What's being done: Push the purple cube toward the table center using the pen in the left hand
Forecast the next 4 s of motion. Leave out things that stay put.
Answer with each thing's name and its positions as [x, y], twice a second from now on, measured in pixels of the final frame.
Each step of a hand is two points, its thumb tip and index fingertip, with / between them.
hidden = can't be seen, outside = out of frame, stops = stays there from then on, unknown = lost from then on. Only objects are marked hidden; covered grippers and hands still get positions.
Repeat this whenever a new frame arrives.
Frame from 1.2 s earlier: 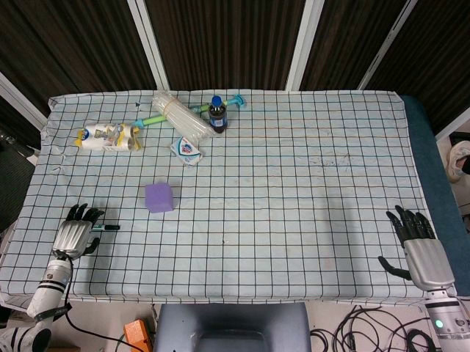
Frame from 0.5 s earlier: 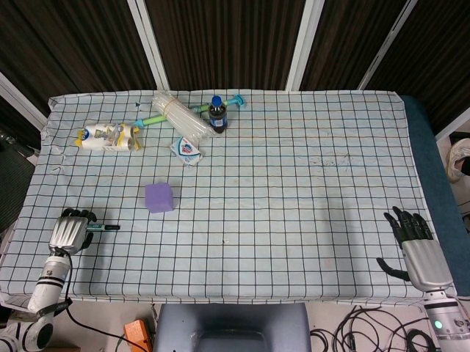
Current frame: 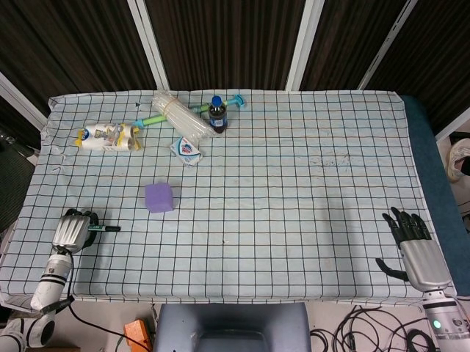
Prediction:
teal pen with black cap: [101, 228] [101, 218] [100, 202] [115, 198] [135, 196] [158, 202] [177, 214] [167, 217] [140, 210]
purple cube: [159, 198] [159, 198] [159, 198] [159, 198] [167, 201] [187, 212] [204, 228] [211, 236] [211, 236]
left robot hand: [94, 230]/[96, 222] [96, 224]/[95, 214] [95, 208]/[95, 199] [110, 203]/[110, 194] [130, 201]/[131, 192] [153, 206]/[155, 197] [171, 218]/[174, 209] [161, 221]/[163, 211] [135, 215]/[136, 205]
right robot hand: [377, 260]/[383, 214] [378, 259]/[385, 214] [380, 259]/[388, 213] [381, 258]/[390, 212] [383, 257]/[392, 212] [386, 258]/[396, 212] stops

